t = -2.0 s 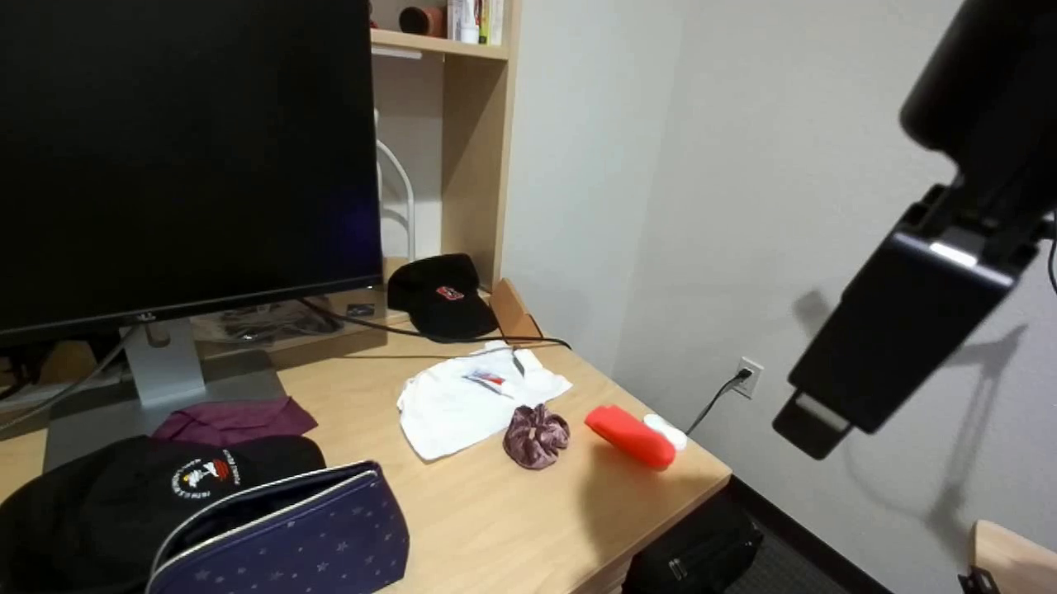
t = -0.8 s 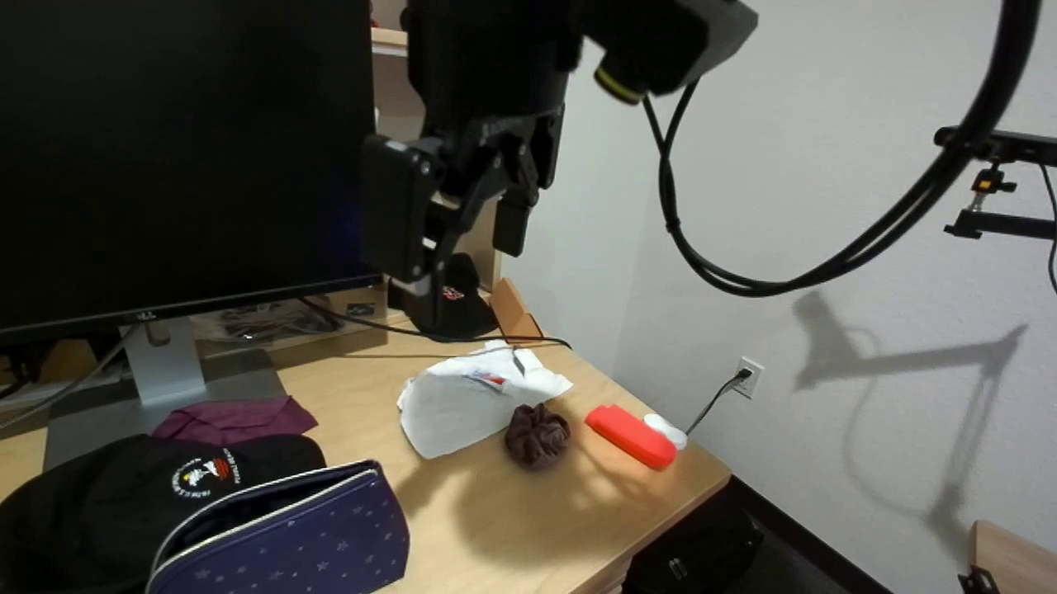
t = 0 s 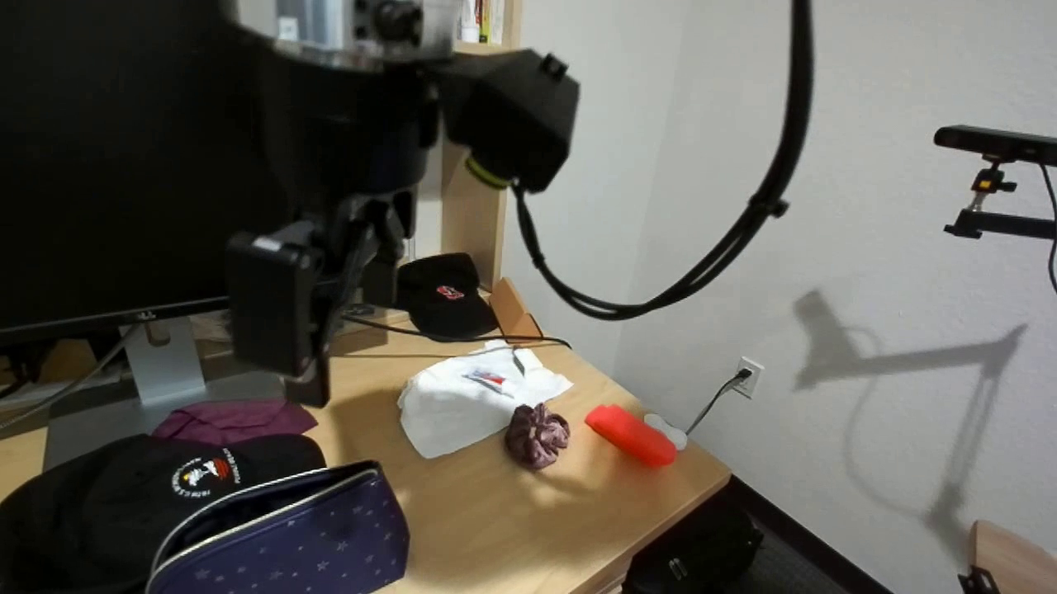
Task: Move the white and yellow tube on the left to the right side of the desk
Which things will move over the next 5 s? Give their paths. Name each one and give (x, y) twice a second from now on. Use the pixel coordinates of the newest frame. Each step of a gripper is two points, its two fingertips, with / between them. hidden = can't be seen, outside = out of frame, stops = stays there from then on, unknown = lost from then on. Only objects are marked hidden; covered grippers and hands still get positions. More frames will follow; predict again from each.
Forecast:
gripper: (379, 305)/(313, 393) (231, 393)/(176, 517) (220, 398)/(170, 522) (149, 487)/outside (98, 548)/outside (53, 569)/outside outside outside outside outside outside

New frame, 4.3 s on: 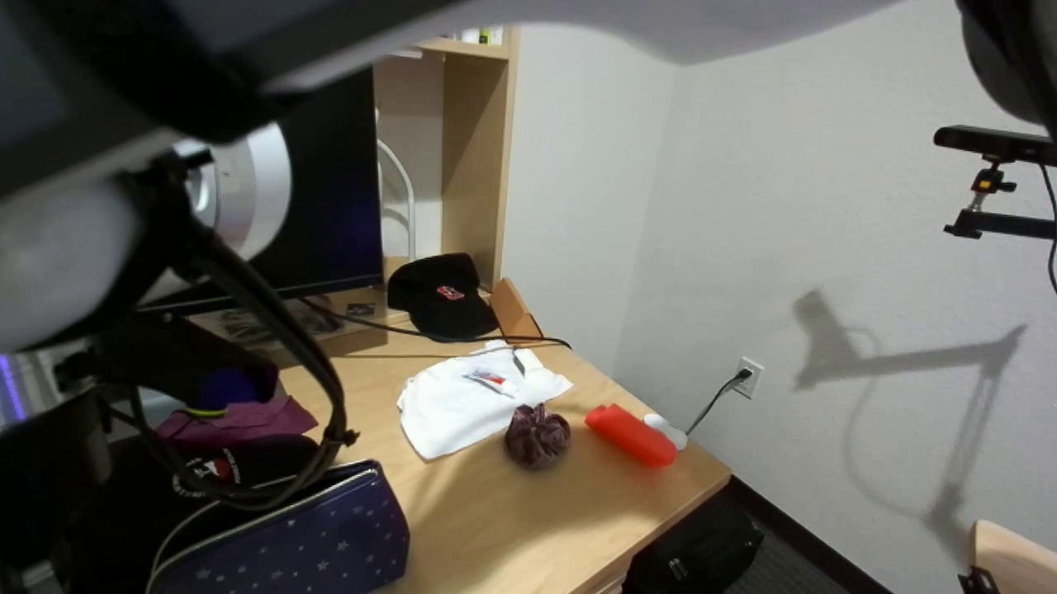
white tube with yellow cap: hidden hidden hidden hidden hidden hidden hidden hidden (144, 569) (222, 502) (323, 466)
gripper: outside outside outside outside (85, 583)/outside outside outside outside (109, 568)/(107, 578) (218, 439)/(213, 448) (316, 403)/(310, 410)

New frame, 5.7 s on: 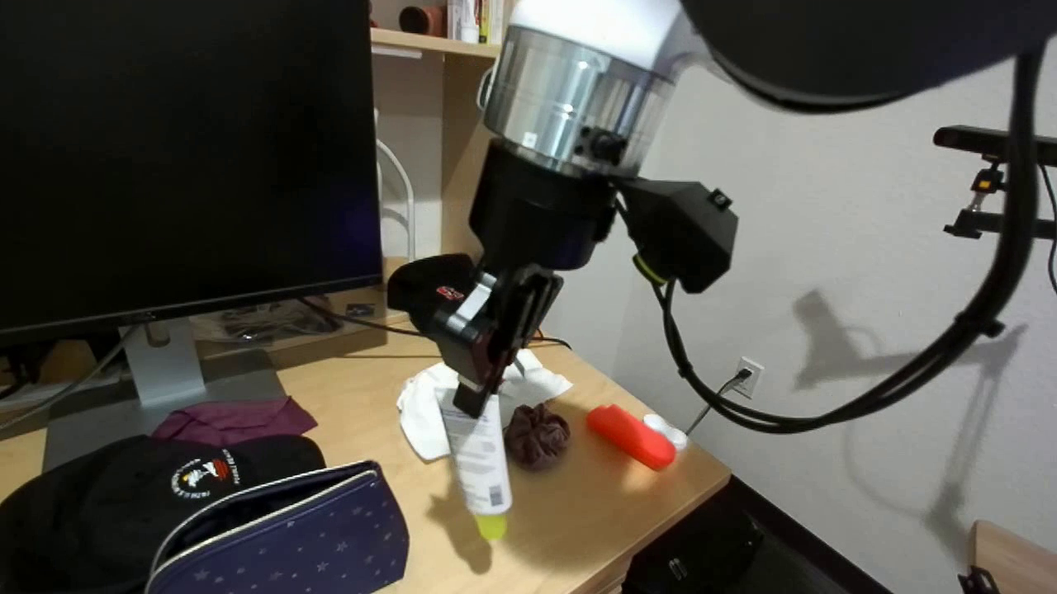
white tube with yellow cap: (477, 460) (461, 453) (441, 458) (420, 466) (400, 474) stops
gripper: (477, 402)/(470, 408) (469, 399)/(463, 404) (414, 337)/(406, 340) (409, 293)/(384, 299) (443, 244)/(374, 250) (565, 254)/(475, 263) (577, 287)/(486, 302) (549, 341)/(462, 352) (544, 368)/(465, 385) (541, 377)/(462, 396) (514, 450)/(437, 476)

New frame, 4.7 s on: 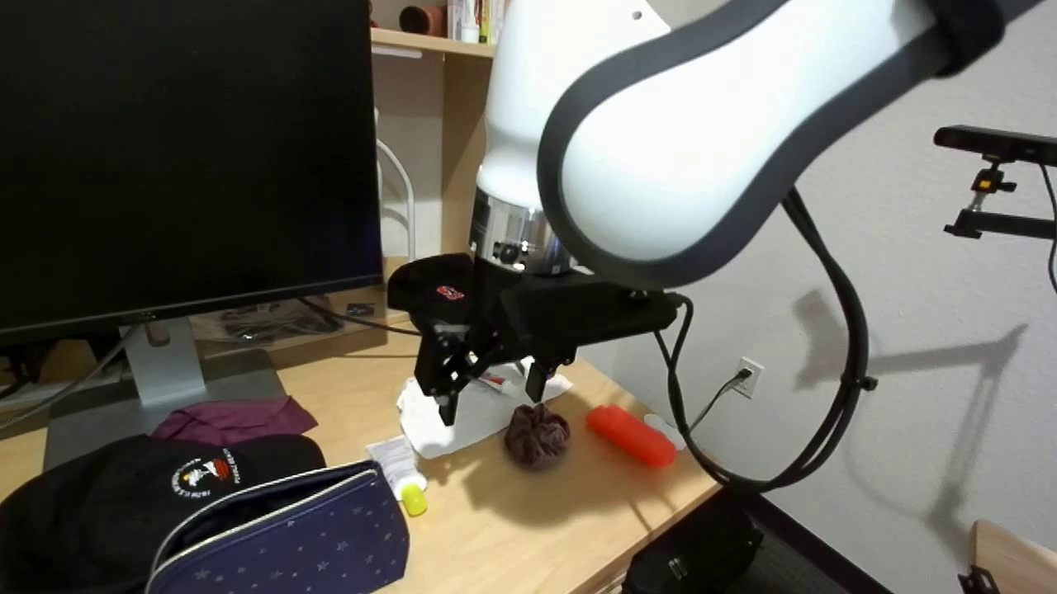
white tube with yellow cap: (400, 474) (400, 474) (400, 474) (400, 474) (400, 474) (400, 474) (402, 471) (408, 465) (414, 459) (440, 443) (416, 444)
navy star-patterned pouch: (284, 540) (283, 539) (269, 535) (266, 533) stops
gripper: (530, 398)/(450, 418) (505, 466)/(429, 497) (477, 489)/(403, 526) (467, 506)/(411, 537) (462, 500)/(409, 531) (458, 481)/(391, 523) (441, 488)/(395, 516) (423, 494)/(405, 504) (432, 487)/(415, 497) (469, 468)/(452, 474) (449, 471)/(431, 479)

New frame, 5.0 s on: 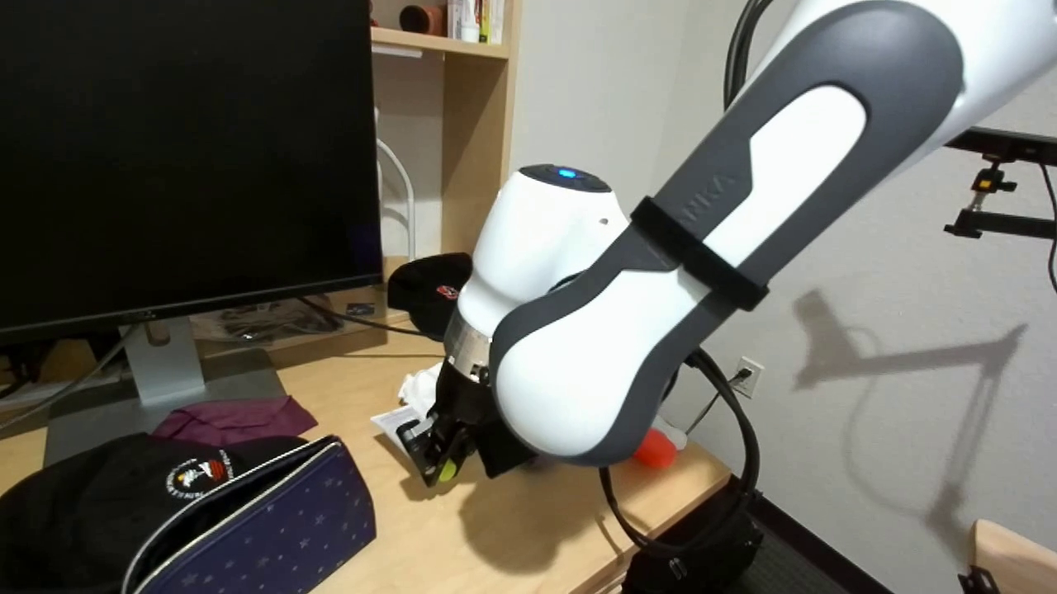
white tube with yellow cap: (416, 444) (416, 418) (436, 370) (442, 359) (443, 378) (439, 397) (437, 411) stops
gripper: (449, 471)/(431, 479) (446, 448)/(428, 455) (460, 398)/(443, 401) (458, 382)/(441, 383) (459, 402)/(442, 403) (453, 421)/(435, 424) (456, 431)/(437, 434) (468, 429)/(417, 438) (483, 435)/(412, 454) (564, 478)/(489, 515) (623, 480)/(550, 537)

